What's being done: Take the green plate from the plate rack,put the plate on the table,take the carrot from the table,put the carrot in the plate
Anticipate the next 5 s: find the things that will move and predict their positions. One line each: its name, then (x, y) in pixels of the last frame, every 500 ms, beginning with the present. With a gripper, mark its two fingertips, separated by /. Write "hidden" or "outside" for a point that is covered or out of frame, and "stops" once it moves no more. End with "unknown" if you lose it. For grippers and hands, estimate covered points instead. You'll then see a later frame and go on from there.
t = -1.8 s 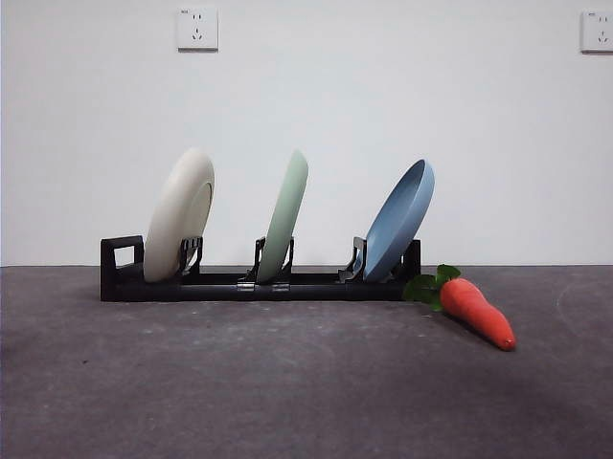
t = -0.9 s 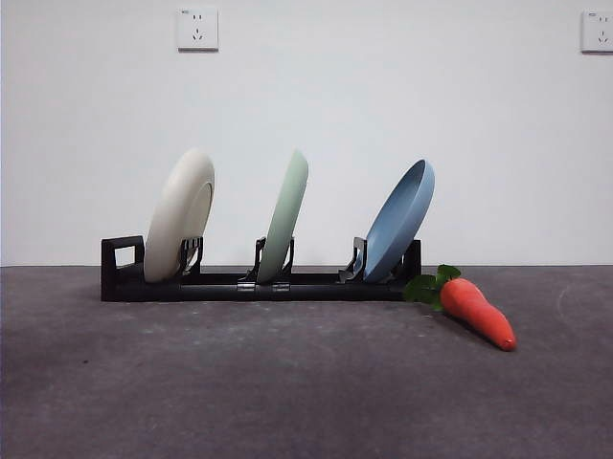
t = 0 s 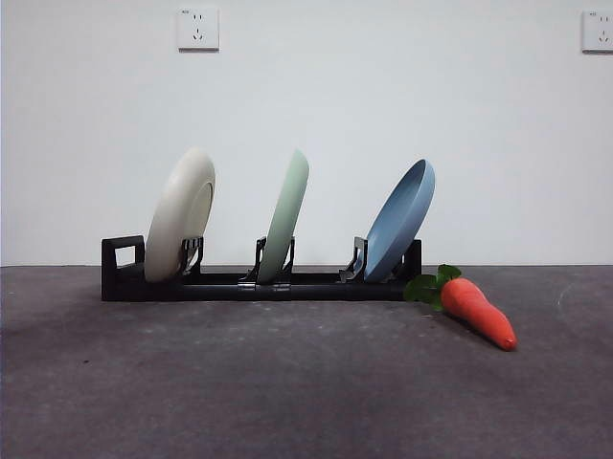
green plate: (284, 216) (284, 216) (284, 216) (284, 216) (289, 183) (285, 112) (262, 138) (250, 262) (251, 341) stops
left gripper: outside (273, 115)/(329, 93) (280, 169)/(332, 159) (289, 181)/(314, 181) (293, 145)/(312, 147) (297, 62)/(310, 67) (284, 103)/(291, 113) (269, 267)/(272, 281) (264, 370)/(268, 391) outside outside
right gripper: outside outside outside outside outside outside outside outside outside (434, 216)/(509, 240) (430, 255)/(506, 271)

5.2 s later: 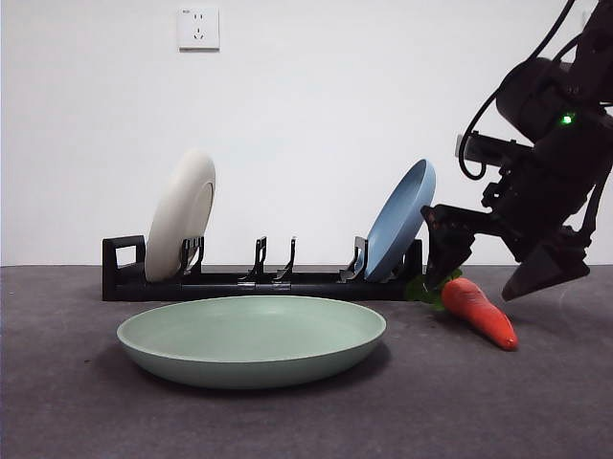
orange carrot with green leaves: (466, 306) (471, 306) (433, 264) (335, 225) (265, 303) (248, 322) stops
right gripper: (427, 288)/(504, 297) (454, 305)/(488, 303) (418, 273)/(449, 266) (321, 233)/(364, 229) (249, 311)/(309, 308) (284, 148)/(378, 193) (526, 71)/(569, 123) outside outside outside outside

